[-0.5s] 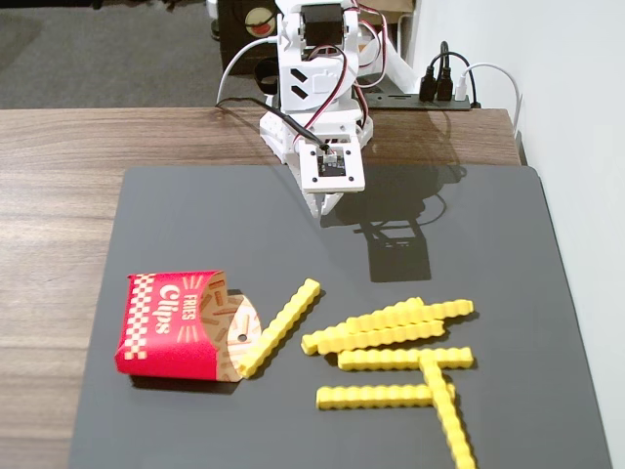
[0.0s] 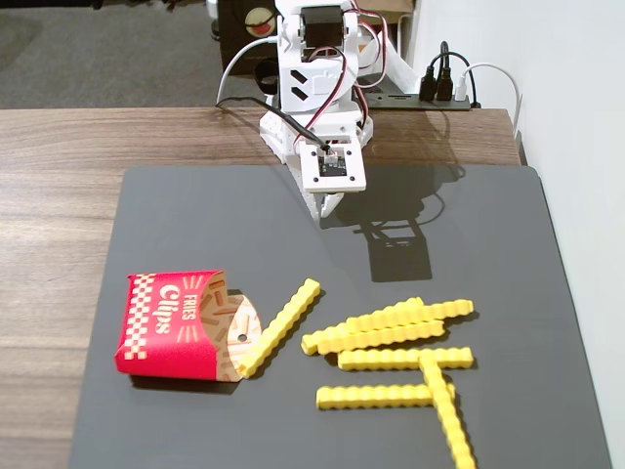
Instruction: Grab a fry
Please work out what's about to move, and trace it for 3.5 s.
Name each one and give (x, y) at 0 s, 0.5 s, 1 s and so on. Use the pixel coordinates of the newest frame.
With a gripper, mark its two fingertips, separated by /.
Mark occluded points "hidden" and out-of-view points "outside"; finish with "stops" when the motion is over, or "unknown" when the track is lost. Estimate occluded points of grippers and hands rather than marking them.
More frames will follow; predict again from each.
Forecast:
yellow crinkle fry: (279, 328) (279, 328) (279, 328) (279, 328) (279, 328) (279, 328) (275, 300) (270, 260)
gripper: (318, 217)/(318, 217) (321, 214)/(321, 214) (313, 214)/(314, 214) (290, 257)/(328, 267) (293, 290)/(334, 302) (297, 297)/(305, 299) (286, 274)/(294, 275) (275, 218)/(283, 218)

